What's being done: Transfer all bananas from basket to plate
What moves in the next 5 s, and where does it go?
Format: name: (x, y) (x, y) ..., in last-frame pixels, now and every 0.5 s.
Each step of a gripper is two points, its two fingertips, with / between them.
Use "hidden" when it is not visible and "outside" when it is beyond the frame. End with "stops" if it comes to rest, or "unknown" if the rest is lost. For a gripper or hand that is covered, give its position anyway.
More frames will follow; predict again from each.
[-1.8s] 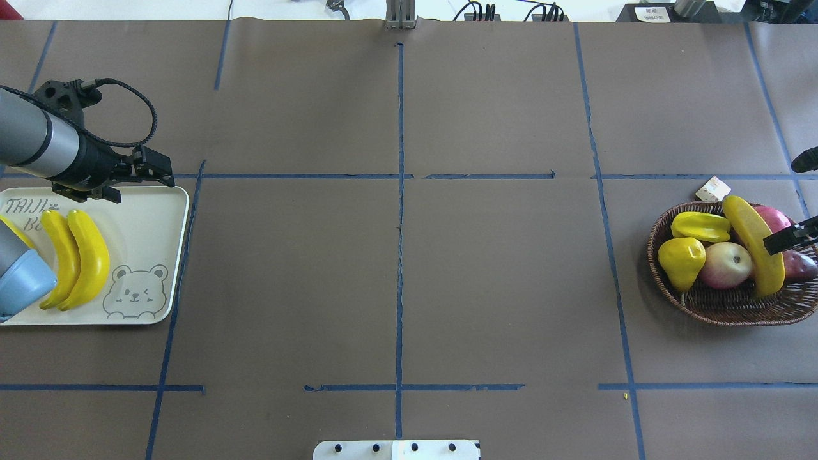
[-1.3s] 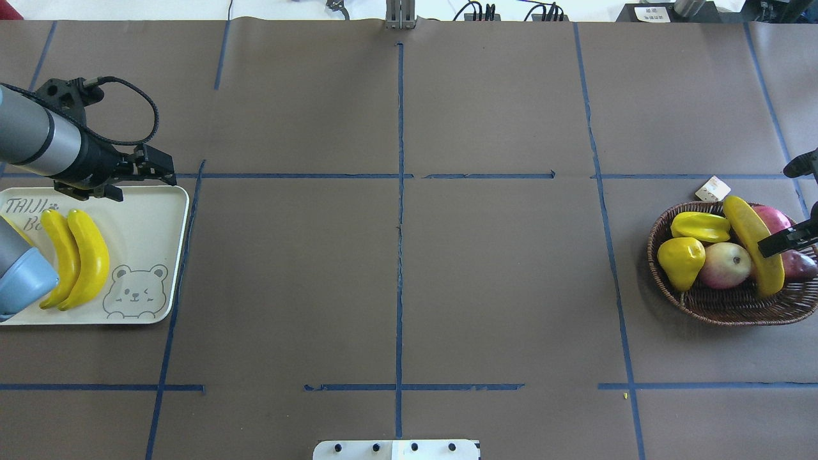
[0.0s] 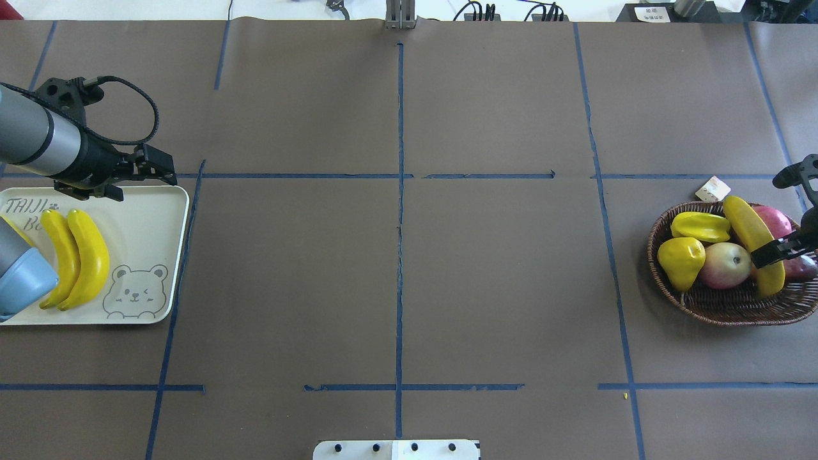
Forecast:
yellow banana: (758, 244) (764, 242) (787, 213) (668, 184) (527, 180) (457, 214) (431, 235) (425, 239) (419, 243) (383, 242) (295, 231)
robot's left gripper: (124, 195)/(173, 181) (124, 195)/(173, 181) (124, 194)/(174, 179) (156, 183)/(205, 168) (271, 176)/(310, 151) (347, 174)/(387, 144) (393, 199)/(436, 172) (411, 215)/(451, 193) (425, 210)/(441, 202) (397, 196)/(412, 189) (287, 183)/(302, 176)
robot's right gripper: (756, 263)/(803, 246) (763, 258)/(783, 250) (787, 241)/(809, 233) (694, 182)/(714, 180) (502, 195)/(524, 199) (444, 232)/(467, 235) (419, 254)/(443, 255) (417, 255)/(441, 256) (412, 252)/(451, 254) (425, 244)/(482, 249) (500, 206)/(554, 217)

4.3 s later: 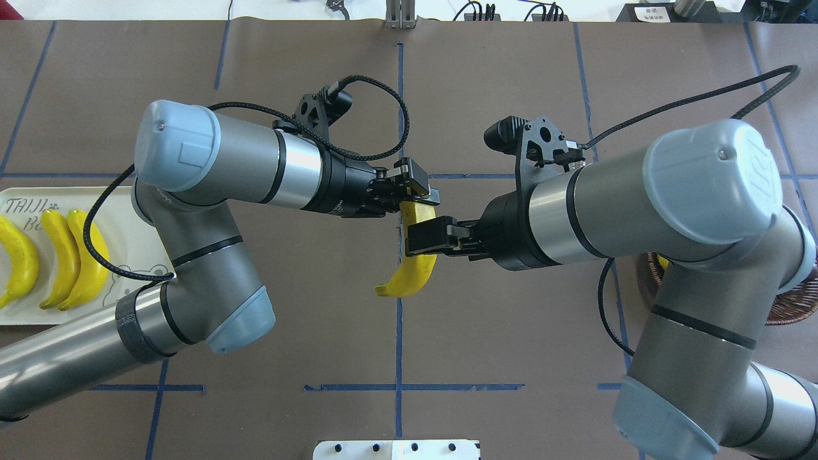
yellow banana: (415, 245) (327, 235) (239, 225) (172, 227) (131, 239) stops
robot's left gripper: (417, 204)/(432, 196) (332, 183)/(347, 175) (222, 190)/(238, 183) (143, 204)/(160, 198) (106, 215)/(142, 203) (71, 199)/(121, 186) outside outside outside stops
robot's right gripper: (412, 248)/(469, 252) (467, 225)/(522, 233) (557, 181)/(610, 192) (630, 170)/(683, 174) (671, 160)/(725, 165) (773, 150)/outside outside outside outside outside outside

